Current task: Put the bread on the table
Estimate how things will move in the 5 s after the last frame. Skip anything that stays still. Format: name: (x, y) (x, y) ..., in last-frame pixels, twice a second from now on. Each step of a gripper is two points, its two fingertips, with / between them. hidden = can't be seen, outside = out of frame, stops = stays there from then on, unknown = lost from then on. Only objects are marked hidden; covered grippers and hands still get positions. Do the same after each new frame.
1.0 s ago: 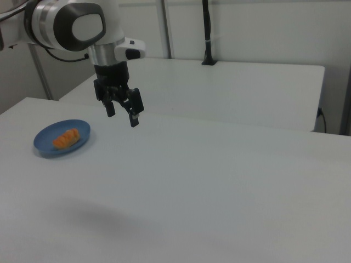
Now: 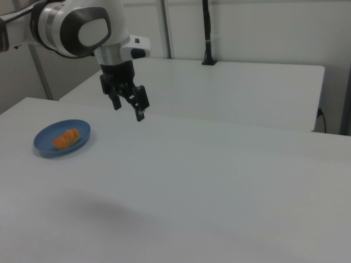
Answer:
golden bread roll: (66, 139) (66, 139) (66, 139) (66, 139) (66, 139) (66, 139) (66, 134) (65, 124) (64, 114) (76, 119) (95, 131)
gripper: (142, 120)/(121, 110) (106, 112)/(90, 101) (76, 119)/(62, 109) (70, 129)/(57, 119) (74, 134)/(61, 126) (74, 140)/(61, 133) (71, 142)/(63, 138) (66, 141)/(64, 140) (65, 123)/(63, 122) (79, 97)/(76, 97) (99, 110)/(97, 109)

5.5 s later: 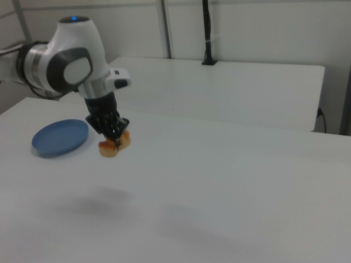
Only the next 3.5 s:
golden bread roll: (115, 144) (119, 169) (121, 187) (119, 196) (117, 199) (114, 198) stops
gripper: (118, 146)/(115, 145) (123, 175)/(120, 174) (125, 192)/(122, 192) (122, 201)/(119, 201) (126, 202)/(115, 200) (133, 201)/(109, 196) (137, 187)/(114, 183) (131, 152)/(106, 148)

